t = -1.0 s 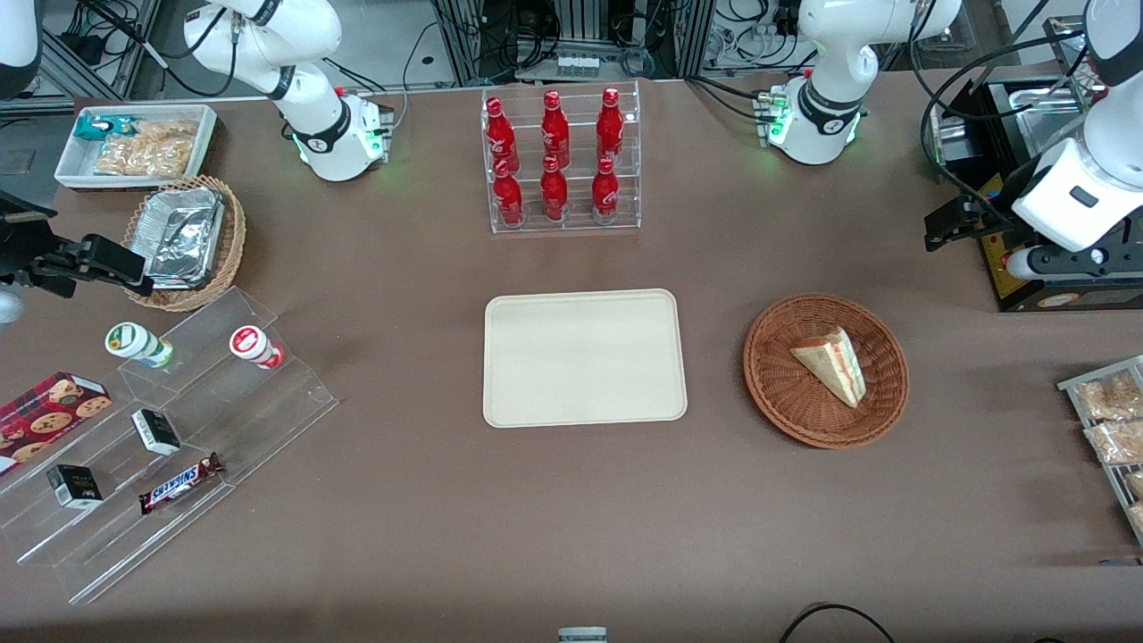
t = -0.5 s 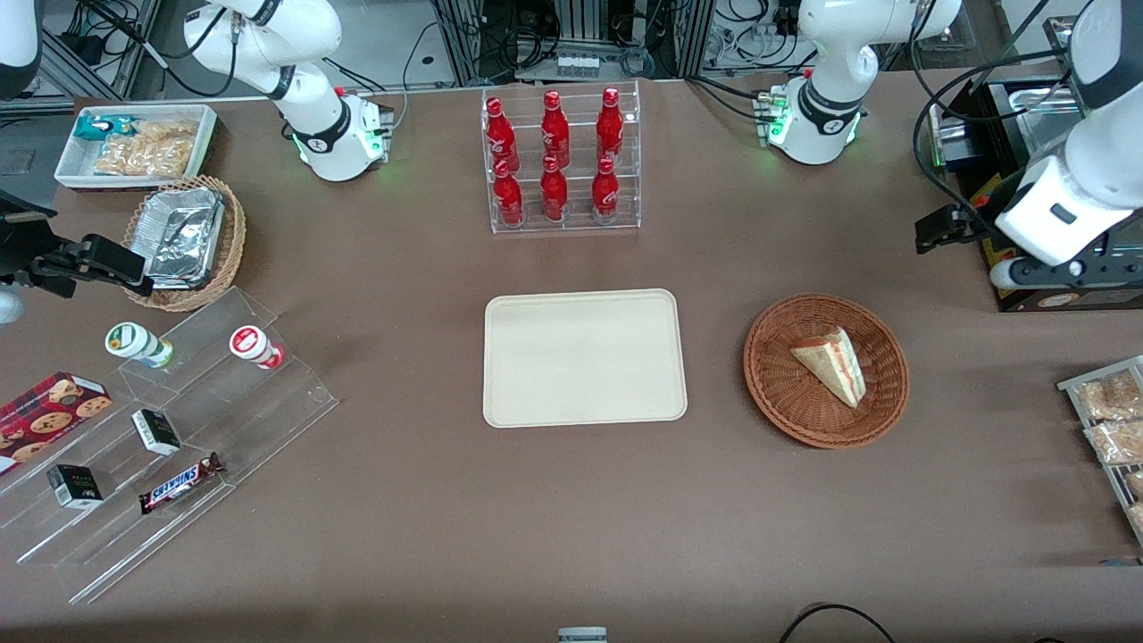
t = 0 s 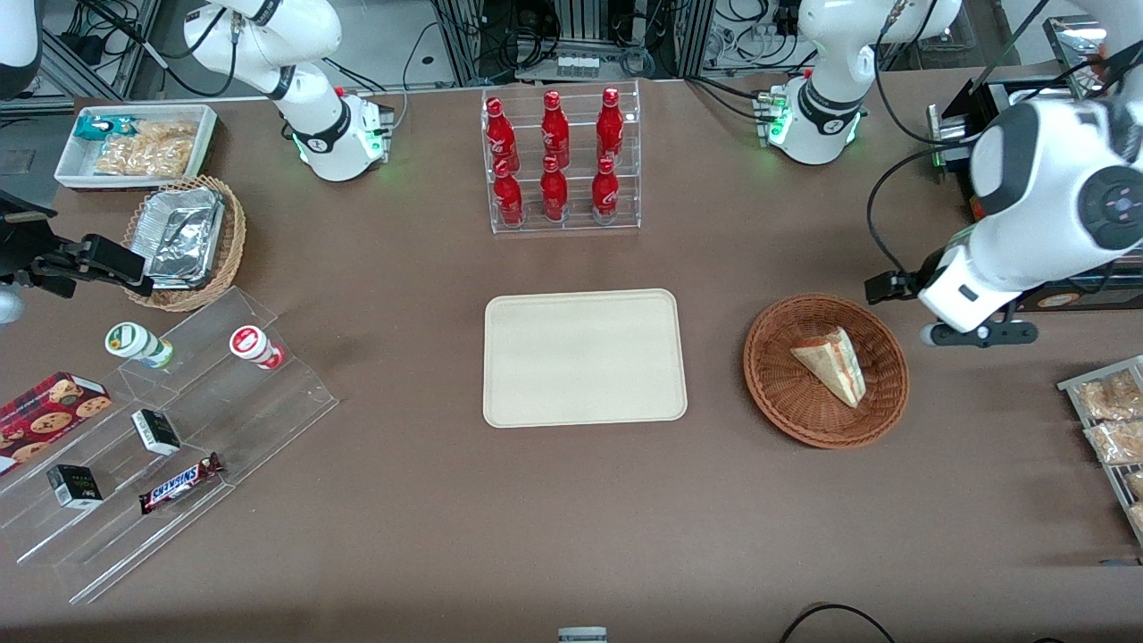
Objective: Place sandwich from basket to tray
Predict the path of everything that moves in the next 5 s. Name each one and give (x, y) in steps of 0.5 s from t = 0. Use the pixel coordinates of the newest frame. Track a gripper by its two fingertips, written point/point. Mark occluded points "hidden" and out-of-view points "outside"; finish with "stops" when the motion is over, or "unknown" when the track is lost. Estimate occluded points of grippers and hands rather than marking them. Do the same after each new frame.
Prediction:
wrapped triangular sandwich: (832, 364) (832, 364) (832, 365) (831, 368) (811, 367) (767, 368) (654, 377) (598, 370) (582, 367) stops
right gripper: (932, 336)/(991, 334) (881, 352)/(933, 341) (850, 367)/(890, 347) (836, 375)/(866, 354) (815, 375)/(844, 357) (768, 377)/(795, 363) (643, 385)/(669, 378) (585, 378)/(612, 374) (569, 374)/(597, 369) (565, 369)/(608, 361) (659, 390)/(712, 376)

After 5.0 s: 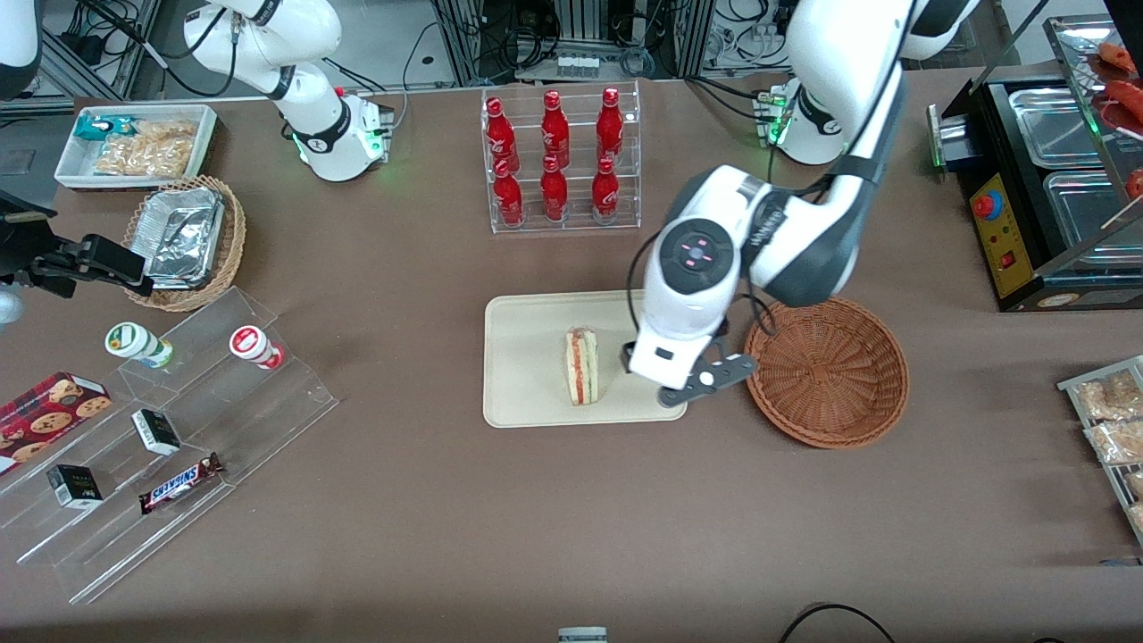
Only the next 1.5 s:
right gripper: (664, 391)/(718, 377) (772, 369)/(832, 359) (899, 307)/(961, 309) (966, 273)/(1029, 280)

